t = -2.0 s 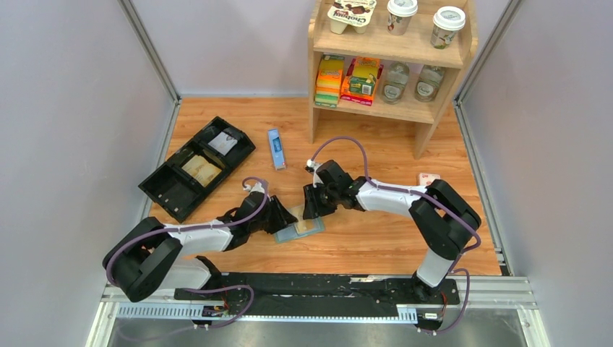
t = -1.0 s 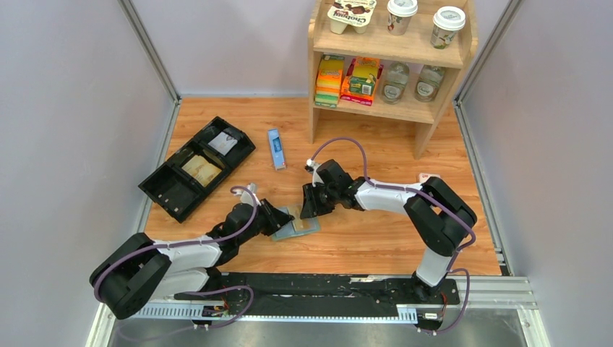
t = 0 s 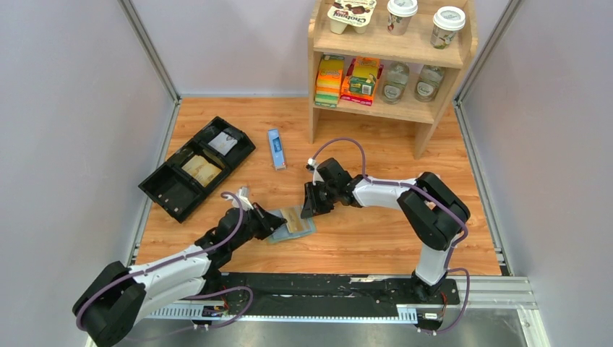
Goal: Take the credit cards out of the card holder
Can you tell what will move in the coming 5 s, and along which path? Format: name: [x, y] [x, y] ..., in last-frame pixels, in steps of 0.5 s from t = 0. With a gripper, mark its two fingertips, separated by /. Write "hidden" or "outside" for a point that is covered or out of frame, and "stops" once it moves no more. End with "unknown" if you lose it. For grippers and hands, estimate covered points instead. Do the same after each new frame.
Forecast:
first gold credit card: [293, 220] [289, 224] [288, 225] [289, 225] [291, 225] [288, 224] [282, 221] [284, 216] [293, 221] [300, 217] [303, 197]
robot's left gripper: [285, 219]/[285, 219] [280, 226]/[280, 226] [280, 228]/[280, 228] [279, 228]/[282, 226] [282, 226]/[286, 223] [283, 222]/[283, 222] [273, 226]/[273, 226] [279, 211]/[279, 211] [290, 217]/[290, 217] [287, 208]/[291, 215] [275, 194]/[286, 199]
robot's right gripper: [302, 216]/[306, 216] [301, 215]/[309, 213] [292, 218]/[296, 217] [297, 220]/[300, 220] [298, 220]/[301, 220] [297, 220]/[300, 220] [298, 218]/[305, 218] [300, 205]/[309, 195] [297, 214]/[299, 203] [296, 212]/[296, 212] [306, 189]/[306, 189]

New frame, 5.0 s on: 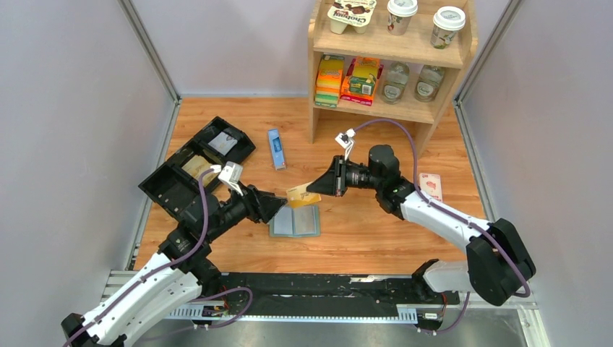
first gold credit card: [304, 196] [302, 188] [284, 183] [243, 179] [216, 176] [209, 173] [204, 173] hidden [201, 170] stops
robot's left gripper: [275, 194]/[287, 198] [290, 190]/[294, 191] [284, 188]/[284, 188] [240, 183]/[240, 183] [206, 175]/[206, 175] [206, 163]/[206, 163] [196, 160]/[203, 152] [233, 173]/[243, 169] [284, 211]/[288, 210] [275, 226]/[276, 226] [276, 230]/[276, 230]
robot's right gripper: [306, 188]/[306, 188] [305, 180]/[305, 180] [307, 183]/[311, 182] [318, 184]/[334, 181] [331, 181]/[349, 183] [335, 188]/[352, 188] [338, 193]/[356, 192] [329, 203]/[348, 200] [314, 216]/[331, 214] [302, 220]/[318, 218] [299, 221]/[315, 219]

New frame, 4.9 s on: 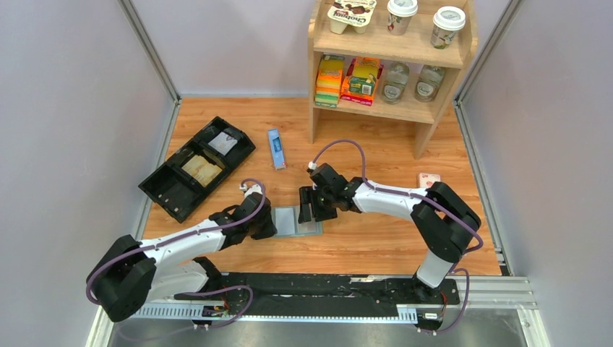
robot's left gripper: [276, 230]/[276, 230] [279, 230]/[279, 230] [281, 230]/[281, 230] [281, 230]/[281, 230] [282, 230]/[282, 230] [282, 230]/[282, 230] [284, 230]/[284, 230] [269, 229]/[273, 227] [292, 213]/[296, 212] [293, 222]/[300, 220] [294, 224]/[298, 221]
robot's right gripper: [300, 221]/[315, 219] [297, 220]/[312, 218] [296, 220]/[315, 217] [292, 214]/[315, 209] [293, 216]/[316, 211] [289, 220]/[312, 215] [285, 221]/[306, 216] [288, 215]/[308, 209] [301, 210]/[311, 208] [305, 216]/[314, 214] [302, 217]/[310, 215]

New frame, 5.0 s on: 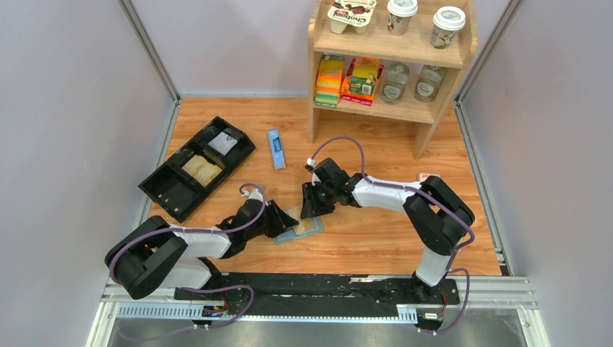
second gold credit card: [302, 220] [301, 218] [300, 217] [293, 219] [286, 221] [286, 222] [286, 222] [286, 222] [283, 221] [269, 217] [252, 197]
robot's left gripper: [294, 224]/[298, 222] [295, 219]/[295, 219] [293, 218]/[293, 218] [286, 220]/[286, 220] [279, 222]/[279, 222] [280, 225]/[280, 225] [280, 225]/[280, 225] [281, 221]/[282, 220] [285, 222]/[286, 222] [269, 217]/[269, 217] [249, 195]/[249, 195]
robot's right gripper: [302, 217]/[310, 215] [302, 216]/[309, 215] [301, 216]/[309, 215] [300, 216]/[306, 215] [299, 215]/[306, 215] [298, 212]/[305, 211] [291, 220]/[296, 219] [293, 221]/[297, 221] [293, 221]/[297, 221] [294, 220]/[298, 220] [296, 218]/[302, 217]

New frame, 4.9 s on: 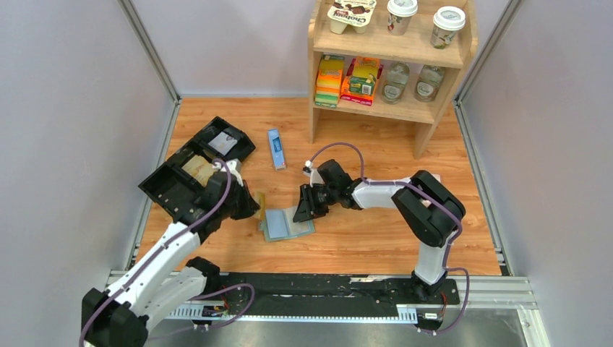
blue-green card holder: [289, 223] [296, 217] [298, 216] [298, 216] [298, 216] [298, 216] [298, 216] [298, 216] [301, 215] stops
second gold credit card: [260, 206] [229, 171] [204, 161] [204, 158] [208, 160] [212, 165] [212, 166] [210, 167] hidden [210, 168] [210, 168]
robot's left gripper: [258, 206]/[258, 206] [224, 166]/[224, 166] [204, 167]/[204, 167] [202, 160]/[202, 160] [206, 165]/[206, 165] [208, 168]/[208, 168] [214, 174]/[214, 174] [208, 170]/[211, 171] [197, 147]/[207, 148] [272, 188]/[282, 188] [287, 212]/[296, 211]
robot's right gripper: [295, 219]/[300, 219] [299, 218]/[309, 216] [298, 217]/[310, 214] [298, 217]/[309, 213] [298, 217]/[309, 213] [298, 217]/[309, 213] [298, 217]/[309, 213] [298, 217]/[309, 213] [300, 216]/[313, 212] [311, 207]/[327, 203] [318, 216]/[329, 215]

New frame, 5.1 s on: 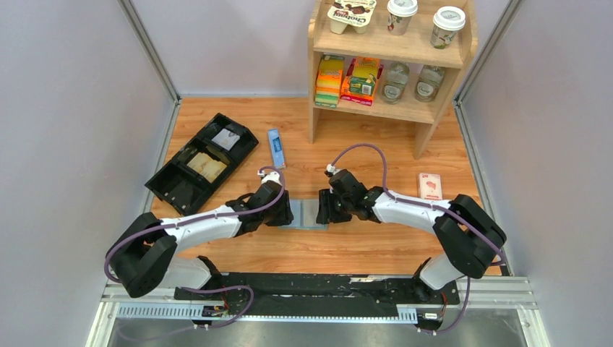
blue-green card holder: [304, 214] [306, 214] [312, 210] stops
robot's left gripper: [284, 217]/[293, 216] [285, 220]/[294, 219] [298, 222]/[307, 221] stops
robot's right gripper: [317, 221]/[328, 219] [318, 222]/[329, 221] [320, 213]/[333, 211] [321, 215]/[335, 212] [321, 216]/[331, 213] [318, 211]/[333, 206] [315, 204]/[330, 198] [316, 205]/[326, 201] [311, 206]/[320, 202] [304, 213]/[315, 208] [306, 208]/[317, 204]

